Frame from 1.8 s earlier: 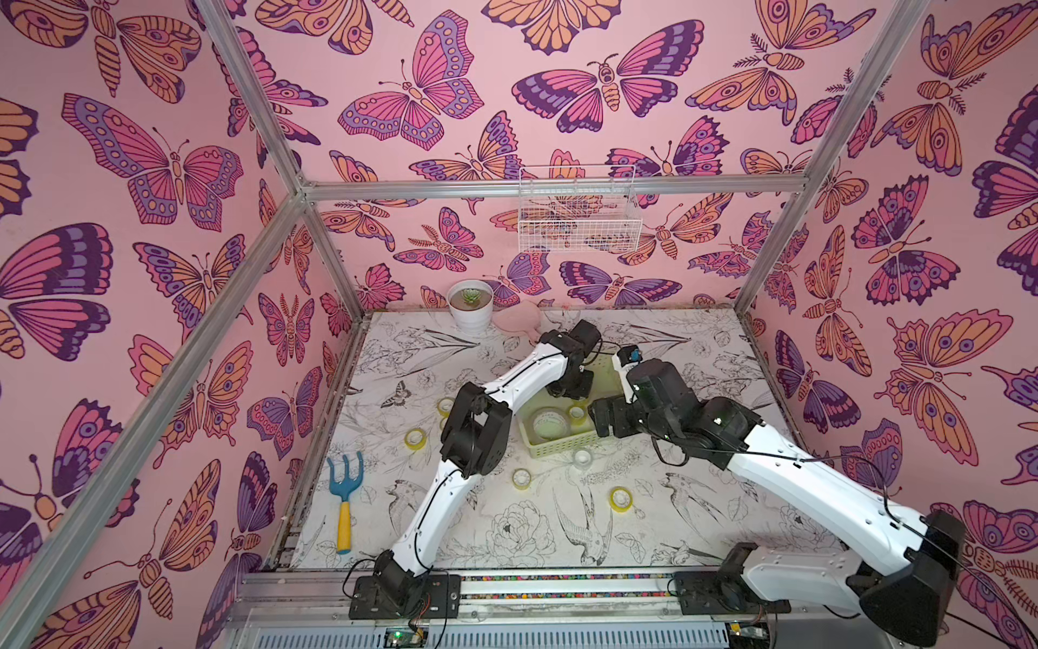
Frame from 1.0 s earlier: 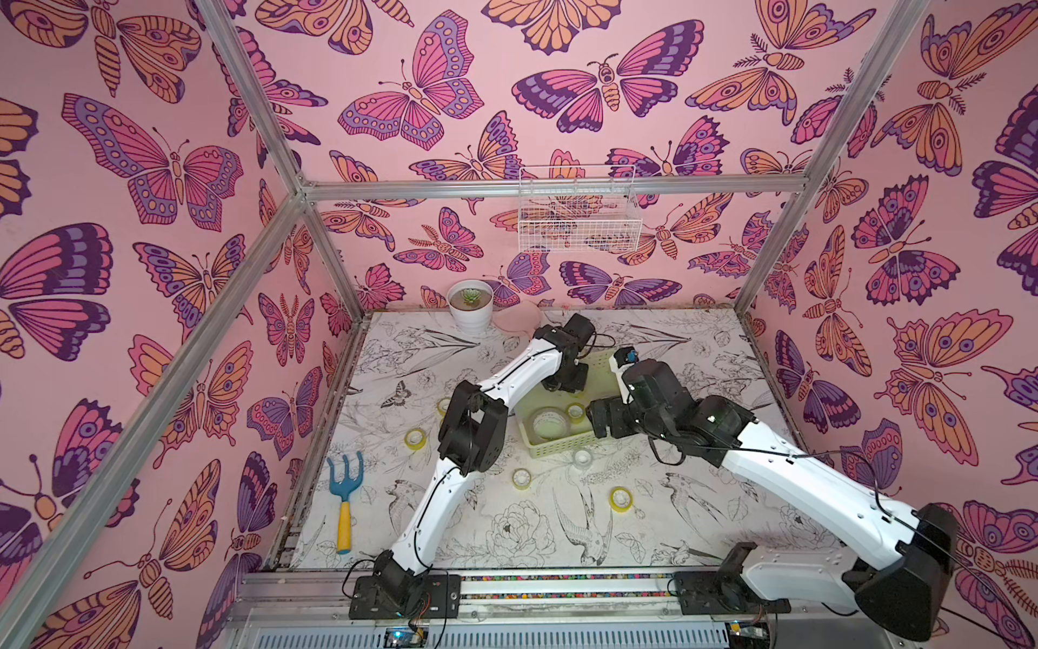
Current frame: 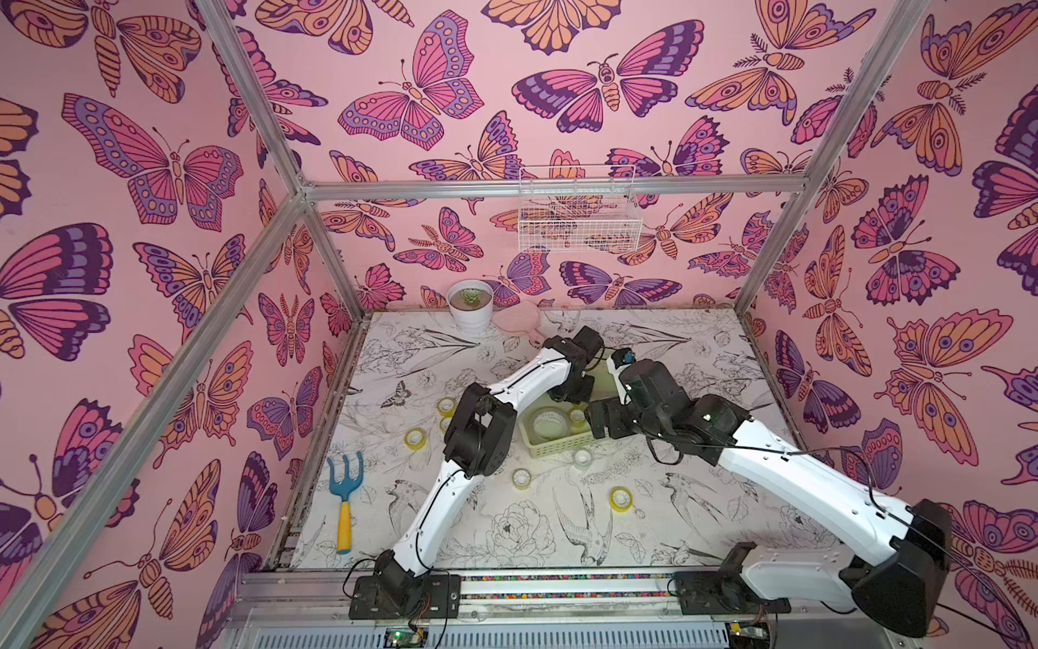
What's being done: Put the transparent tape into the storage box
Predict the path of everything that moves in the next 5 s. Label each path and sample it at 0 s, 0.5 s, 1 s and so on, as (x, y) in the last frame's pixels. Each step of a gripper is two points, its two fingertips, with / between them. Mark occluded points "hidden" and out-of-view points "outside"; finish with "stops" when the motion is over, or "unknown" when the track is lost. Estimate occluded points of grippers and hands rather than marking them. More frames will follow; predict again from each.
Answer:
small yellow-core tape roll: (449, 425) (449, 425) hidden (449, 425) (449, 425) (449, 425) (449, 426) (449, 428) (465, 408) (486, 379) hidden
robot's left gripper: (573, 400)/(578, 401) (569, 403)/(585, 407) (532, 366)/(563, 368) (476, 376)/(518, 372) (431, 412)/(467, 401) (422, 425)/(443, 417) (433, 428)/(447, 422) (437, 432)/(450, 427) (445, 427)/(450, 425) (472, 383)/(477, 381) (532, 372)/(538, 372)
robot's right gripper: (585, 414)/(626, 405) (585, 414)/(626, 405) (579, 411)/(620, 402) (550, 407)/(587, 395) (524, 414)/(558, 398) (518, 414)/(550, 396) (518, 413)/(551, 396) (519, 412)/(552, 394) (520, 411)/(553, 393) (543, 410)/(579, 394) (571, 409)/(612, 396)

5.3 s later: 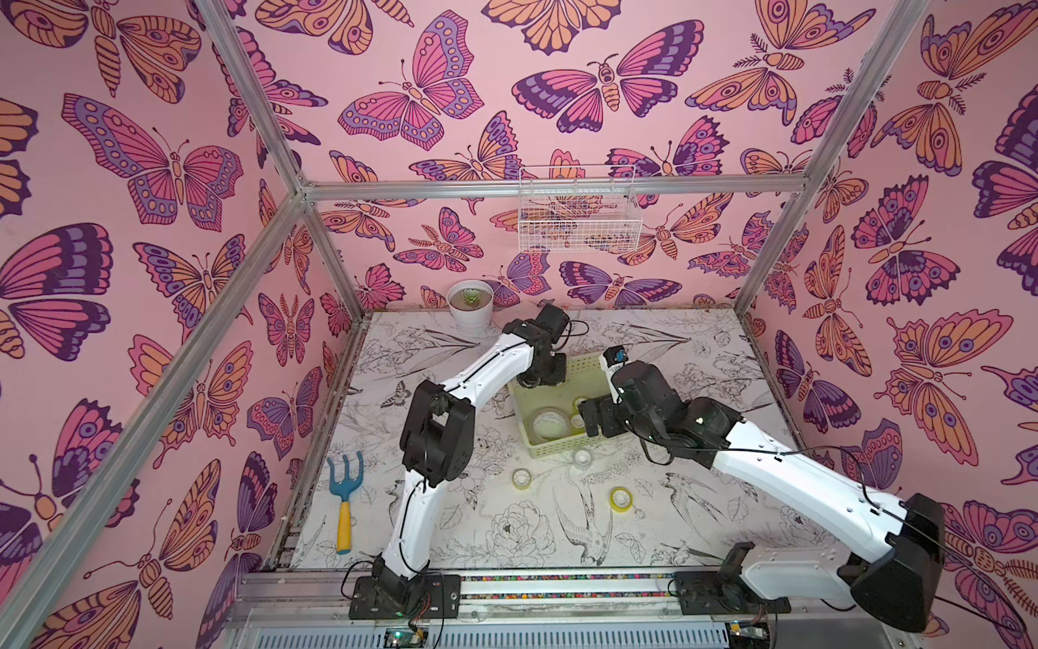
small yellow-core tape roll: hidden hidden hidden hidden hidden (446, 406) (446, 406) (446, 406) (446, 407) (449, 406) (468, 393)
robot's left gripper: (549, 381)/(554, 381) (552, 393)/(558, 394) (557, 401)/(564, 401) (551, 400)/(569, 402) (528, 367)/(556, 367) (467, 381)/(508, 376) (424, 406)/(462, 395) (427, 406)/(443, 401) (431, 411)/(445, 405) (441, 410)/(446, 409) (455, 396)/(460, 394)
robot's right gripper: (579, 409)/(621, 397) (581, 409)/(622, 398) (581, 409)/(622, 398) (580, 410)/(621, 399) (572, 414)/(612, 401) (541, 412)/(575, 396) (513, 414)/(545, 393) (512, 415)/(544, 394) (513, 415)/(546, 394) stops

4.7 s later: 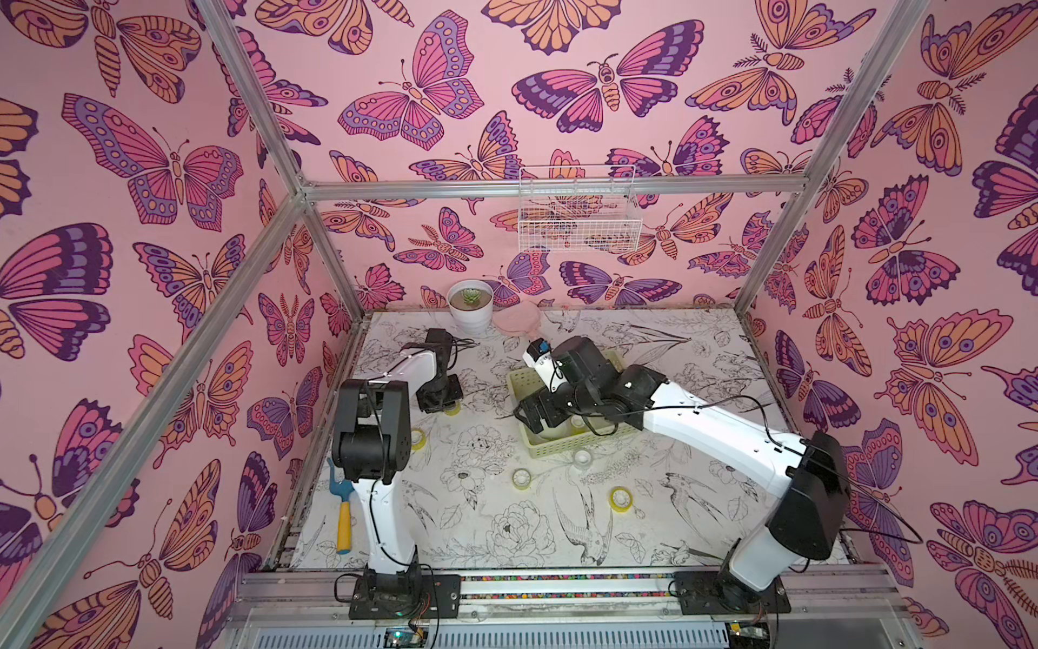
small yellow-core tape roll: (451, 406) (477, 386) hidden hidden (547, 398) (546, 398) (545, 398) (545, 398) hidden hidden hidden
robot's left gripper: (444, 410)/(449, 408) (469, 384)/(474, 382) (520, 370)/(525, 370) (537, 388)/(542, 388) (538, 395)/(542, 396) (536, 397)/(546, 398) (528, 385)/(548, 386) (485, 376)/(514, 375) (420, 415)/(461, 400) (382, 454)/(417, 429) (391, 450)/(411, 433)
robot's right gripper: (515, 414)/(548, 393) (523, 416)/(557, 396) (549, 405)/(587, 385) (563, 406)/(603, 389) (564, 406)/(605, 389) (565, 406)/(605, 390) (564, 407)/(604, 390) (543, 410)/(580, 392) (509, 415)/(542, 395) (493, 420)/(525, 396) (488, 425)/(519, 400)

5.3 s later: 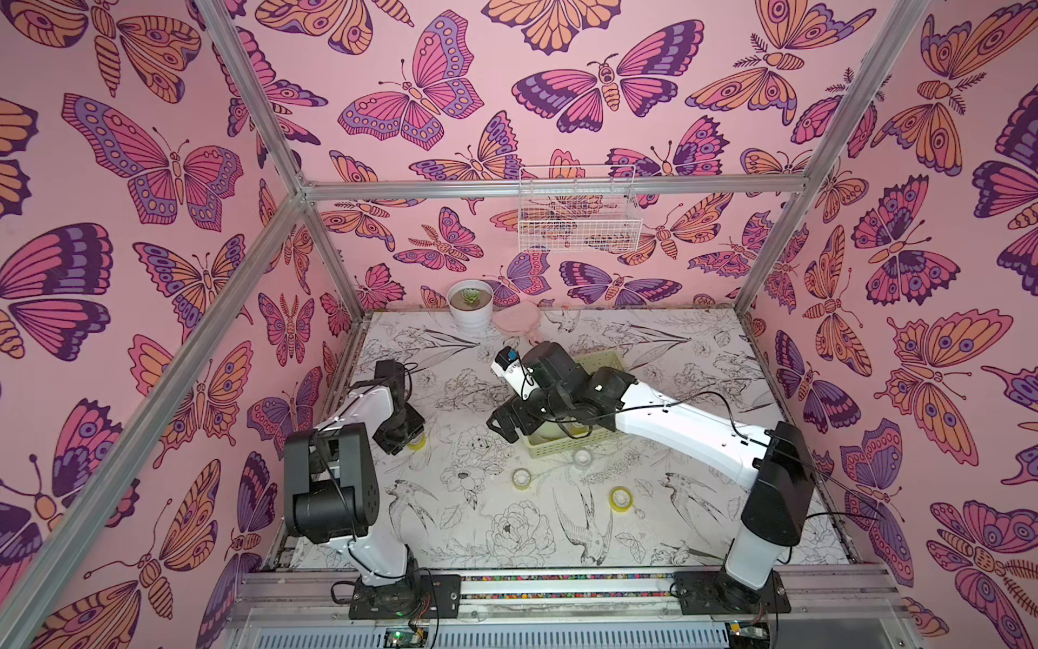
small yellow-core tape roll: (415, 440) (416, 441) (423, 440) hidden hidden hidden (537, 398) stops
robot's left gripper: (399, 449)/(413, 438) (407, 449)/(412, 444) (418, 441)/(423, 437) (463, 379)/(469, 376) (523, 377)/(529, 376) (521, 392)/(527, 391) stops
robot's right gripper: (488, 425)/(519, 400) (488, 425)/(519, 400) (493, 428)/(525, 403) (521, 418)/(557, 396) (545, 409)/(585, 392) stops

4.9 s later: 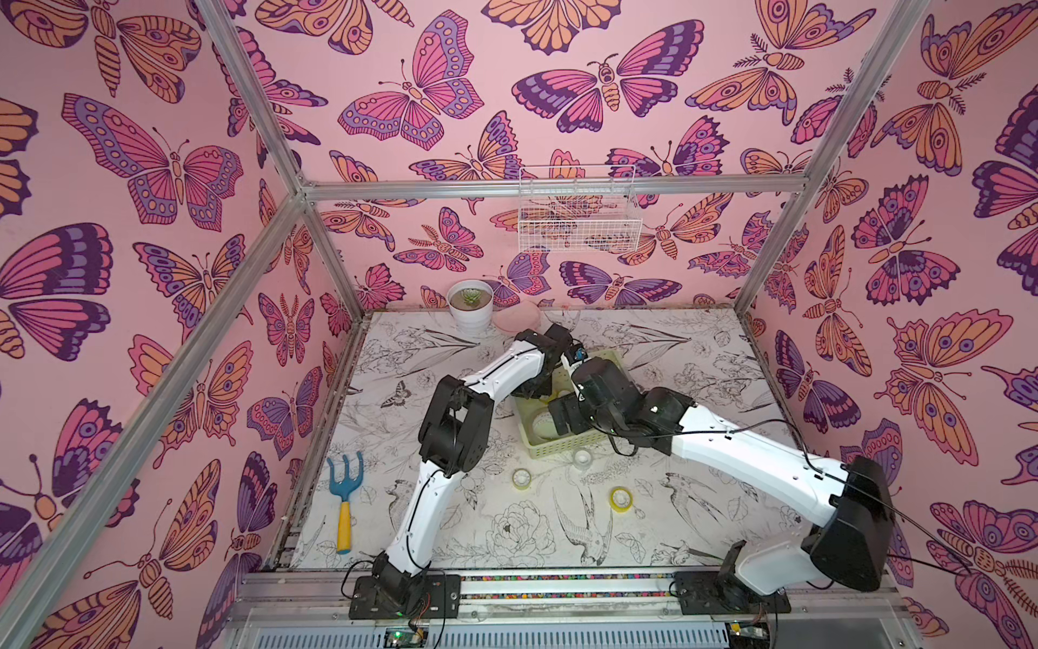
robot's left gripper: (521, 393)/(527, 393) (519, 385)/(525, 385) (519, 395)/(525, 396) (515, 395)/(531, 396) (516, 380)/(533, 381) (562, 378)/(563, 378) (558, 392)/(559, 392) (551, 391)/(554, 391) (547, 375)/(564, 374) (516, 381)/(558, 379) (498, 404)/(540, 402)
robot's right gripper: (550, 408)/(589, 392) (550, 407)/(590, 391) (551, 407)/(590, 391) (551, 407)/(590, 391) (558, 404)/(599, 389) (600, 396)/(644, 391) (599, 400)/(642, 395) (593, 401)/(636, 395) (591, 402)/(633, 396) (593, 415)/(634, 408) (624, 478)/(651, 475)

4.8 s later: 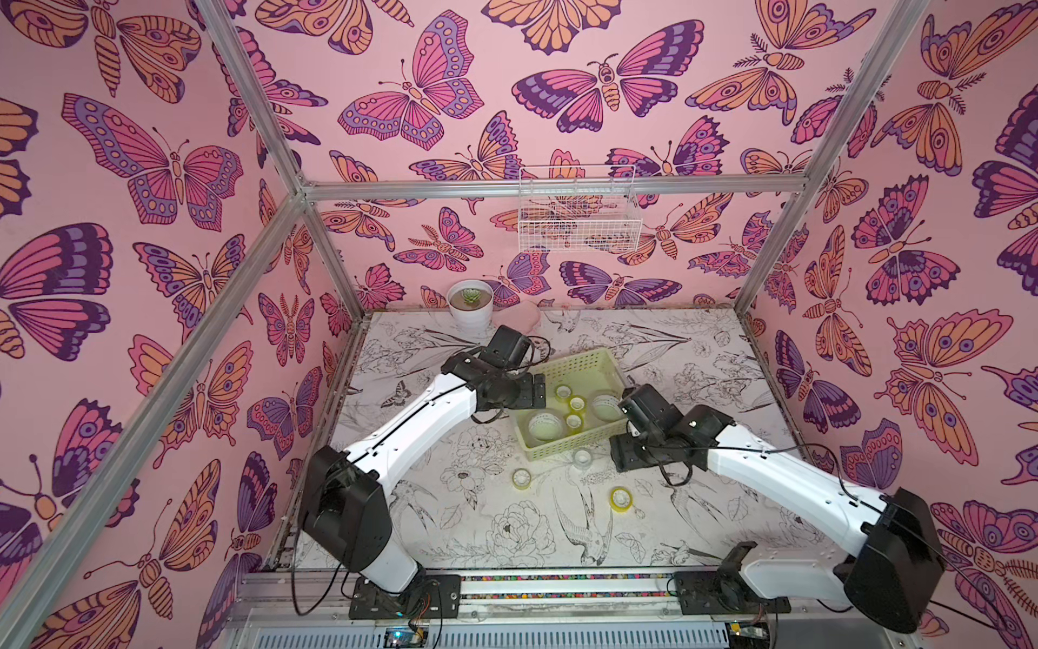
small yellow-core tape roll: (621, 498) (621, 498) (621, 498) (618, 484) (616, 438) (604, 391) (582, 378) (576, 380) stops
robot's right gripper: (612, 457)/(645, 452) (627, 499)/(647, 496) (622, 498)/(636, 495) (627, 491)/(629, 491) (631, 434)/(634, 433) (609, 380)/(612, 380) (592, 373)/(594, 373) (581, 381)/(583, 380) (567, 377)/(581, 375) (582, 375)/(600, 373) (594, 439)/(612, 436)

